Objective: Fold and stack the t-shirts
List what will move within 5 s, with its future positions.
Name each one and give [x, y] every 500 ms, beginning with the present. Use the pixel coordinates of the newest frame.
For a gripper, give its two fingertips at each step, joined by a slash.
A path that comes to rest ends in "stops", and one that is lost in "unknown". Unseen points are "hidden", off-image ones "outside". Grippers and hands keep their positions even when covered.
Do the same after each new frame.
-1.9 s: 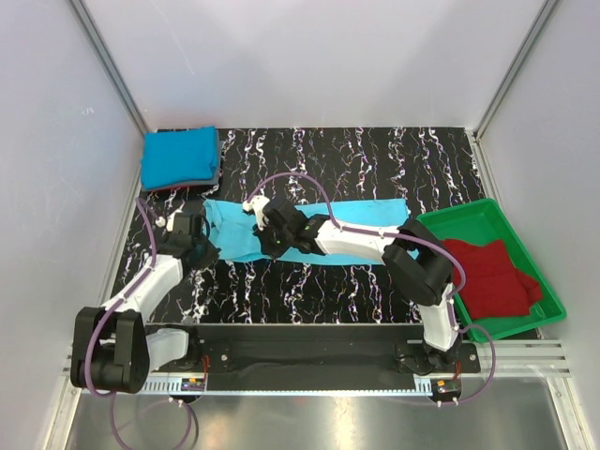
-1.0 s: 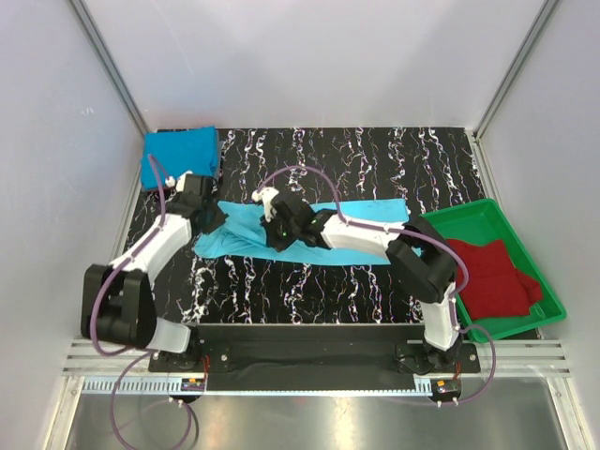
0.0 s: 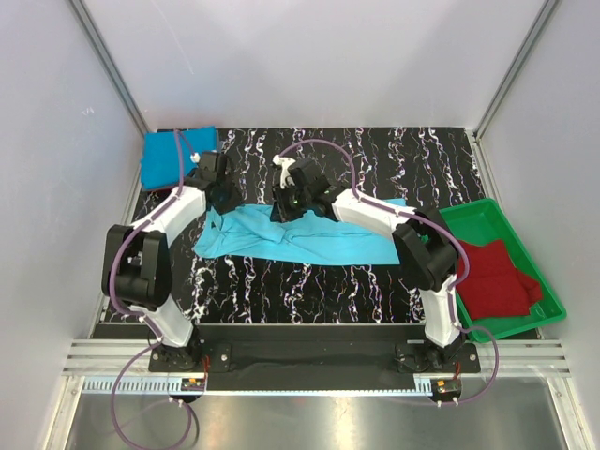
light blue t-shirt: [310, 233] [310, 233] [310, 233] [310, 233] [318, 227] [325, 220] [332, 212] [328, 208] [324, 208] [319, 216] [312, 230]
robot's left gripper: [234, 208]/[242, 204] [227, 229]/[236, 226] [222, 224]/[232, 220] [236, 224]/[245, 221] [253, 209]/[262, 206] [276, 158]/[285, 154] [302, 139]/[302, 139] [358, 221]/[358, 221] [348, 239]/[348, 239] [327, 248]/[327, 248] [269, 273]/[271, 272]
robot's right gripper: [272, 219]/[276, 217] [277, 237]/[280, 235] [285, 235]/[291, 233] [291, 214]/[297, 212] [305, 219]/[311, 217] [317, 203]/[324, 201] [349, 202]/[357, 200] [367, 206]/[374, 205] [369, 203]/[376, 201] [365, 201]/[373, 200] [346, 234]/[358, 233]

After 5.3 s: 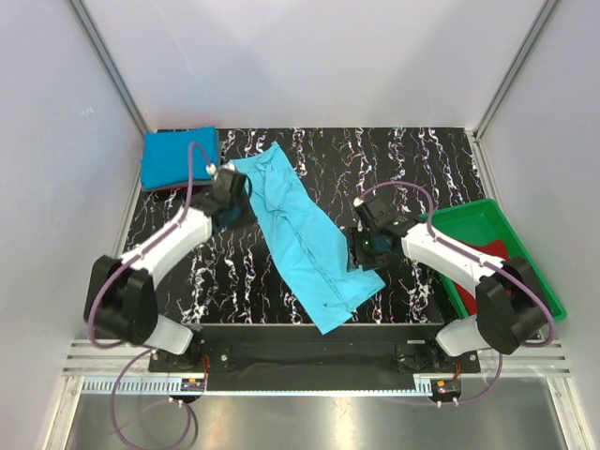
robot's left gripper: [249, 223]/[254, 221] [248, 190]/[251, 189] [256, 174]/[260, 173] [272, 157]/[278, 155] [252, 143]/[261, 139] [262, 176]/[271, 172] [270, 173]/[270, 173] [254, 174]/[254, 174] [247, 175]/[252, 172] [256, 161]/[260, 158] [271, 159]/[274, 156]
robot's right gripper: [348, 269]/[363, 267] [362, 275]/[376, 276] [372, 294]/[381, 295] [361, 268]/[374, 273] [364, 275]/[377, 277] [368, 285]/[370, 286] [363, 287]/[363, 287] [358, 287]/[358, 287] [358, 279]/[367, 284] [345, 237]/[352, 238] [340, 223]/[347, 224]

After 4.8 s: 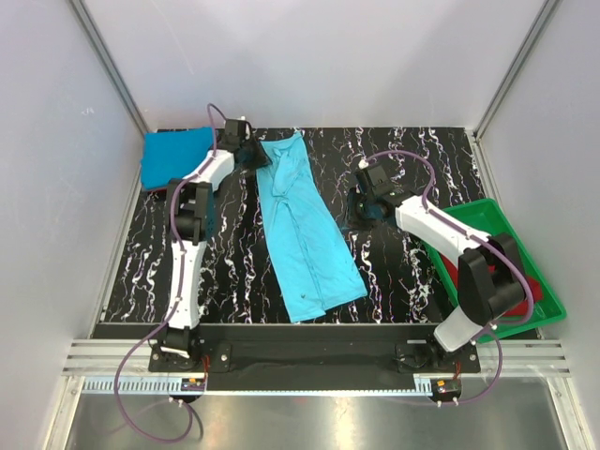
robot's left gripper: [267, 163]/[271, 161] [283, 151]/[286, 147] [254, 132]/[262, 126] [271, 267]/[284, 265] [270, 294]/[285, 293] [276, 298]/[276, 298] [268, 298]/[268, 298] [261, 294]/[272, 293] [257, 292]/[268, 291] [300, 281]/[306, 282] [331, 281]/[337, 283]
robot's right gripper: [341, 227]/[348, 228] [339, 219]/[347, 220] [349, 247]/[359, 249] [349, 277]/[359, 280] [352, 285]/[362, 287] [346, 299]/[346, 299] [335, 304]/[340, 307] [325, 266]/[336, 269] [314, 173]/[325, 175] [334, 149]/[341, 151] [329, 149]/[336, 151]

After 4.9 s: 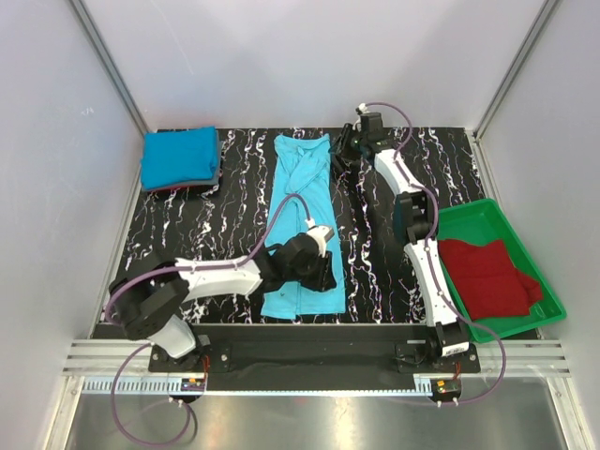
robot's left gripper: [330, 281]/[336, 283] [326, 290]/[331, 292] [323, 293]/[328, 294] [325, 294]/[329, 295] [324, 294]/[330, 295] [315, 263]/[328, 265] [253, 242]/[265, 241] [250, 287]/[263, 284] [264, 284]/[269, 283] [271, 291]/[271, 291] [272, 298]/[272, 298]
robot's right gripper: [329, 150]/[336, 152] [329, 148]/[331, 149] [333, 144]/[333, 144] [341, 142]/[341, 142] [340, 139]/[340, 139] [342, 141]/[348, 146] [341, 121]/[351, 125] [281, 150]/[285, 151] [290, 160]/[290, 160] [296, 156]/[296, 156] [295, 154]/[295, 154]

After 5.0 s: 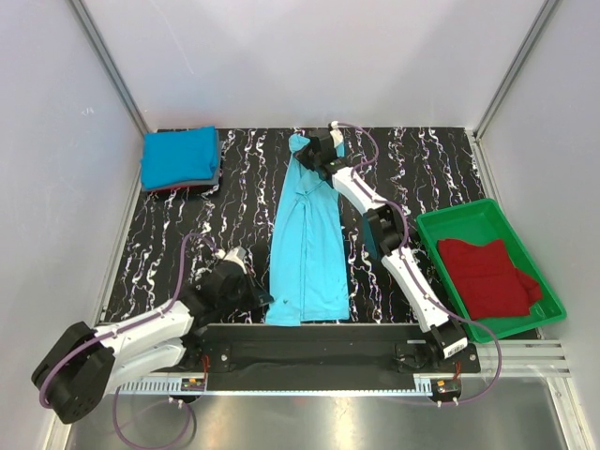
robot's left gripper: [272, 299]/[272, 299] [270, 299]/[278, 296] [258, 294]/[273, 292] [259, 302]/[273, 301] [254, 306]/[268, 305] [253, 305]/[268, 304] [254, 304]/[268, 303] [256, 307]/[269, 306] [264, 312]/[278, 310] [262, 314]/[276, 313] [269, 318]/[277, 317]
robot's right gripper: [295, 154]/[295, 154] [295, 151]/[295, 151] [291, 124]/[304, 129] [345, 221]/[361, 227] [358, 286]/[375, 292] [351, 296]/[368, 303] [347, 295]/[363, 302] [346, 305]/[360, 310] [347, 308]/[352, 310] [350, 312]/[350, 312] [355, 317]/[355, 317]

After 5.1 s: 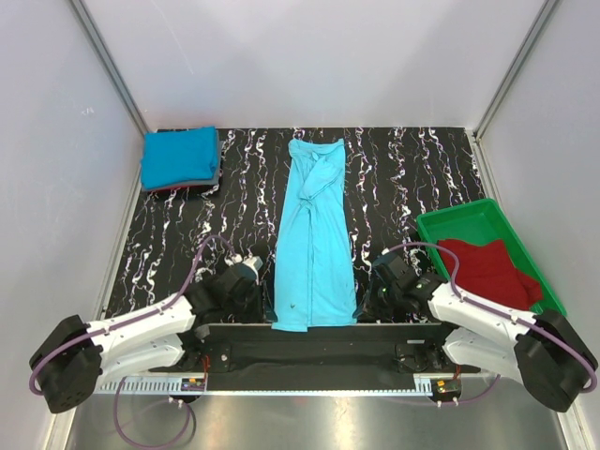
light blue t-shirt: [315, 239] [315, 239] [315, 218] [315, 204] [315, 196] [315, 191] stops
robot's left gripper: [270, 318]/[277, 317] [278, 318]/[278, 318] [284, 258]/[284, 258] [287, 192]/[287, 192] [285, 181]/[288, 179] [283, 183]/[287, 182] [265, 219]/[276, 216] [274, 238]/[287, 233] [273, 245]/[286, 240] [272, 242]/[283, 237] [277, 240]/[278, 239]
robot's right gripper: [355, 316]/[355, 316] [355, 316]/[355, 316] [341, 263]/[341, 263] [345, 203]/[345, 203] [342, 186]/[348, 188] [350, 186]/[354, 188] [355, 226]/[364, 231] [343, 232]/[352, 242] [342, 234]/[350, 245] [348, 240]/[350, 243] [350, 241]/[351, 242]

